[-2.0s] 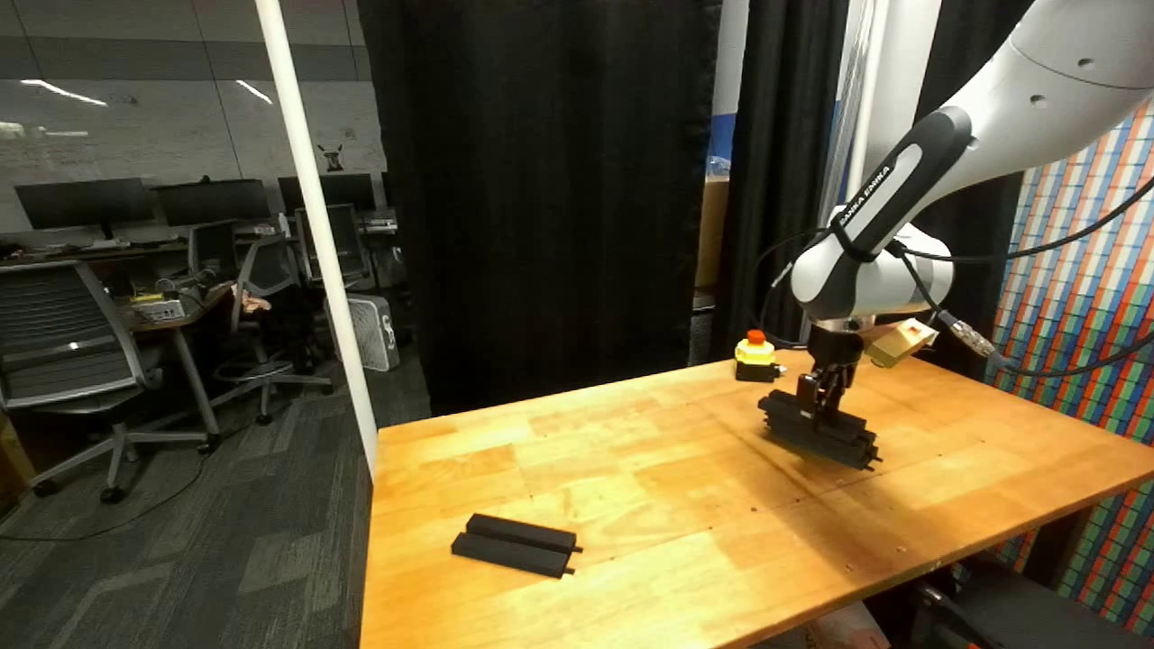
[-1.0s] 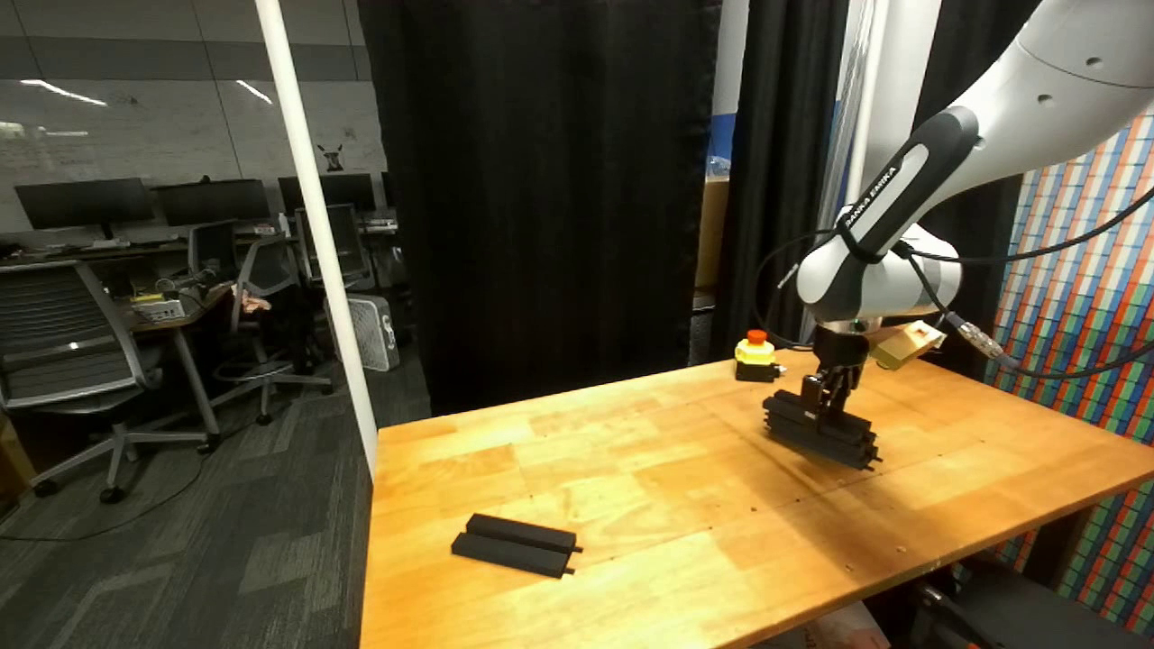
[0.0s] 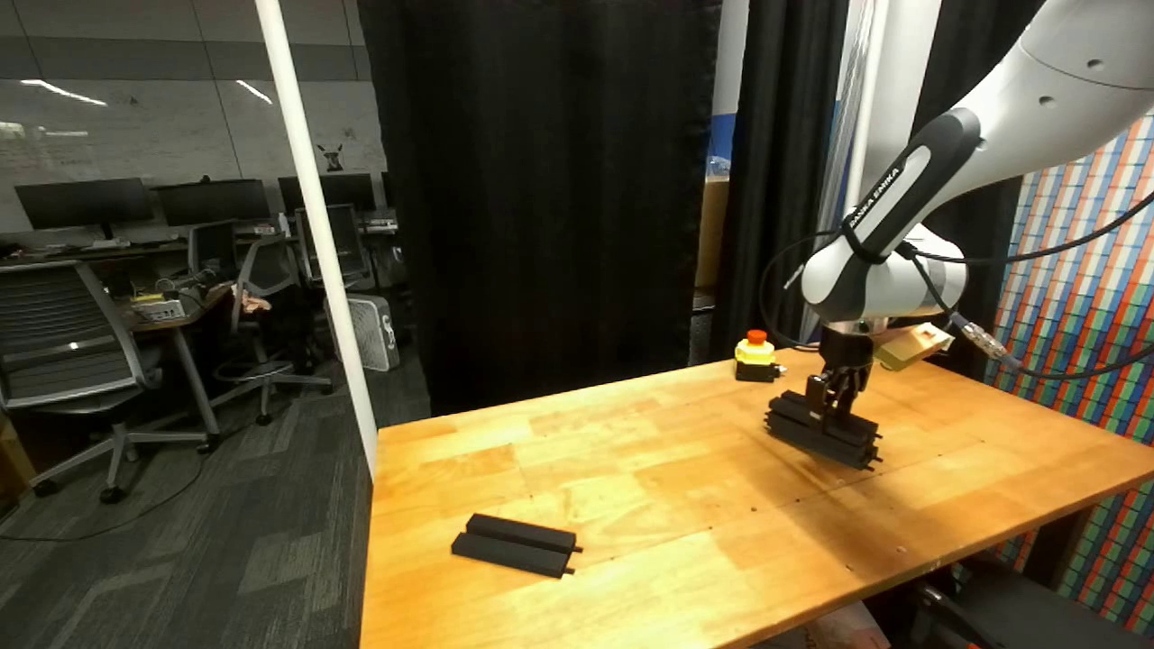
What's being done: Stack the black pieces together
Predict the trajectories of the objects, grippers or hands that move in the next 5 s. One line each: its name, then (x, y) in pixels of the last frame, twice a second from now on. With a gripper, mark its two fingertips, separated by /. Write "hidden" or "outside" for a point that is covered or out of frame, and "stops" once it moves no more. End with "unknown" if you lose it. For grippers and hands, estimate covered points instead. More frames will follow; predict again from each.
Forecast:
gripper: (841, 416)/(819, 429) (840, 418)/(818, 431) (838, 417)/(817, 430) (838, 416)/(816, 429) (841, 409)/(812, 425) (816, 388)/(789, 408) (749, 376)/(727, 400) (707, 397)/(693, 424) (665, 414)/(659, 444) (613, 450)/(614, 485) (580, 473)/(580, 511)

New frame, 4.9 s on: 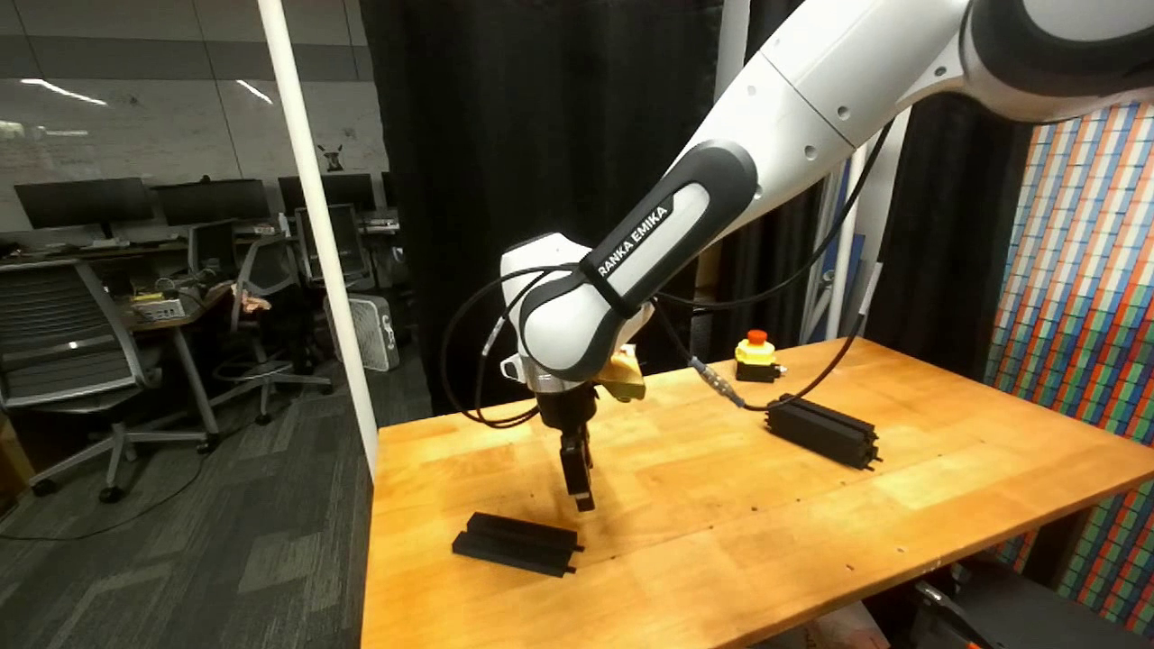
black track piece: (516, 544) (516, 544) (516, 544) (516, 544) (516, 544) (517, 543) (535, 519) (566, 476) (622, 424) (696, 394) (774, 387)
gripper: (586, 467)/(587, 506) (565, 484)/(559, 524) (542, 503)/(522, 545) (533, 510)/(509, 553) (530, 513)/(506, 556) (533, 521)/(509, 564) (536, 514)/(519, 545) (577, 464)/(562, 490) (628, 408)/(613, 430) (705, 386)/(695, 406) (784, 379)/(776, 397)

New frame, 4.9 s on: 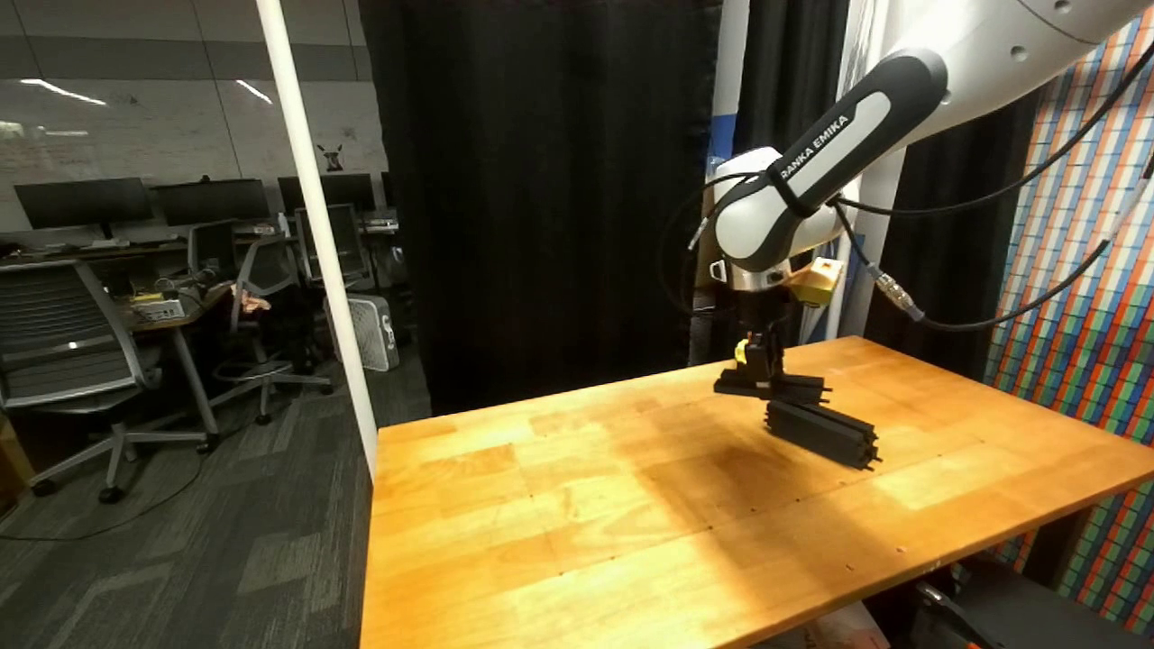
black track piece: (770, 386) (801, 393) (815, 397) (818, 403) (821, 410) stops
gripper: (776, 378)/(768, 397) (810, 389)/(797, 406) (826, 391)/(809, 407) (835, 394)/(817, 410) (832, 404)/(814, 419) (834, 406)/(816, 420) (832, 406)/(814, 420) (832, 402)/(809, 420) (843, 388)/(814, 405) (878, 372)/(837, 389) (894, 338)/(848, 369)

